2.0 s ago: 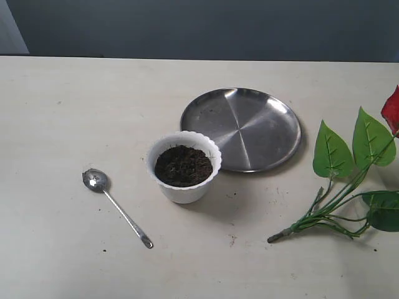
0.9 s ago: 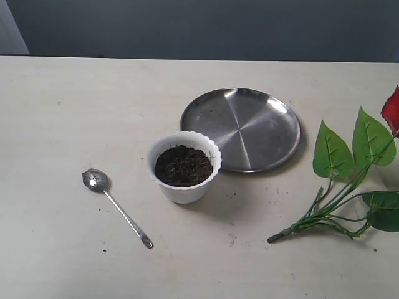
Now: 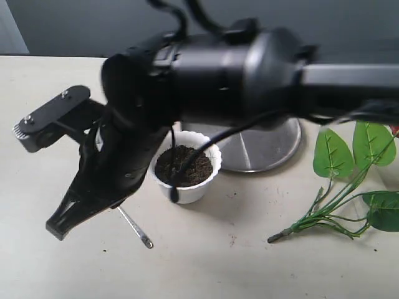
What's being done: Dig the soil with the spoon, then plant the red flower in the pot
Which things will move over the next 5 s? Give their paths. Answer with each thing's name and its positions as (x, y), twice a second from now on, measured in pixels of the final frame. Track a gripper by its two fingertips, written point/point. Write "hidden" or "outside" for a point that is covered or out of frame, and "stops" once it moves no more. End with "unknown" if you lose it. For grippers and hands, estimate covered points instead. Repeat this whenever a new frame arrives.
metal spoon: (115, 205) (115, 205) (115, 205) (117, 204) (120, 202) (122, 200) (122, 200) (122, 200) (120, 200) (109, 200) (119, 148)
robot's right gripper: (98, 203)/(98, 203) (98, 224)/(115, 205) (121, 219)/(134, 202) (116, 223)/(130, 207) (135, 219)/(147, 202) (129, 209)/(142, 192) (106, 210)/(120, 193) (123, 207)/(136, 191) (127, 209)/(128, 206) (116, 206)/(118, 204) (126, 157)/(128, 155)

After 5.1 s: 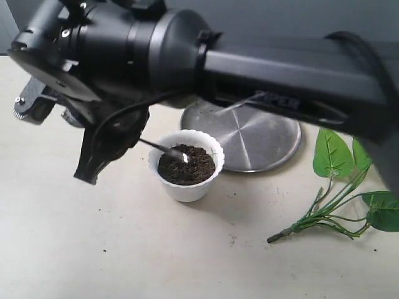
metal spoon: (122, 135) (215, 112) hidden (252, 138) (252, 136) (240, 149) hidden hidden (177, 193) (234, 115) (252, 126)
robot's right gripper: (132, 134)/(133, 131) (216, 110)/(217, 107) (285, 140)/(284, 137) (254, 146)/(253, 144) (260, 138)/(259, 136) (238, 145)/(238, 143) (241, 150)/(241, 147) (201, 167)/(202, 164) (157, 212)/(159, 209) (249, 112)/(251, 111) (254, 131)/(255, 129)

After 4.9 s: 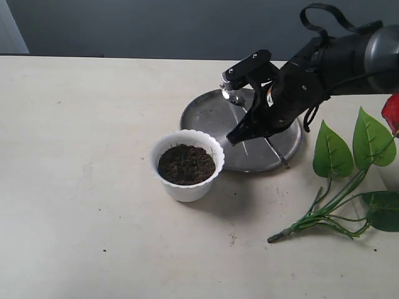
metal spoon: (254, 126) (243, 126) (242, 131) (240, 133) (238, 135) (234, 135) (228, 135) (225, 135) stops
robot's right gripper: (256, 129)/(258, 128) (246, 128)/(248, 127) (246, 135)/(248, 134) (246, 127)/(248, 126) (247, 128)/(249, 126) (262, 138)/(279, 129) (318, 190)/(345, 196) (329, 192)/(354, 206) (335, 184)/(360, 197) (327, 180)/(366, 200) (329, 190)/(364, 208)

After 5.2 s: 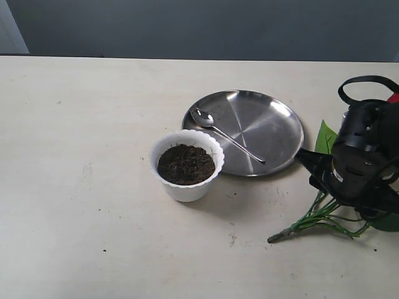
red flower with green leaves: (357, 168) (358, 174) (321, 93) (246, 33) (203, 22) (199, 25) (138, 44) (90, 62) (112, 62) (155, 63) (160, 77)
robot's right gripper: (329, 190)/(362, 207) (360, 207)/(361, 208) (346, 134)/(348, 135) (263, 58)/(265, 58) (239, 18)/(241, 18) (222, 37)/(224, 36) (128, 82)/(129, 81) (129, 78)/(131, 77) (161, 58)/(163, 57) (173, 98)/(175, 98) (180, 119)/(181, 118)

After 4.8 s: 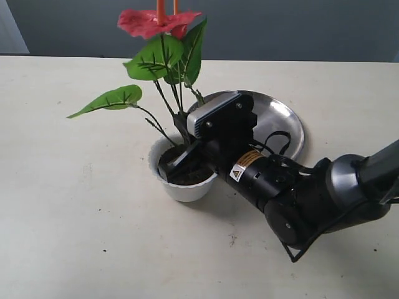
red flower with green leaves: (159, 78) (161, 76) (173, 72) (176, 73) (166, 77) (156, 81) stops
robot's right gripper: (178, 120)/(179, 119) (181, 119)/(182, 118) (189, 118)/(190, 117) (177, 136)/(201, 124) (176, 144)/(206, 125) (191, 153)/(220, 133) (316, 152)/(318, 152) outside outside outside outside

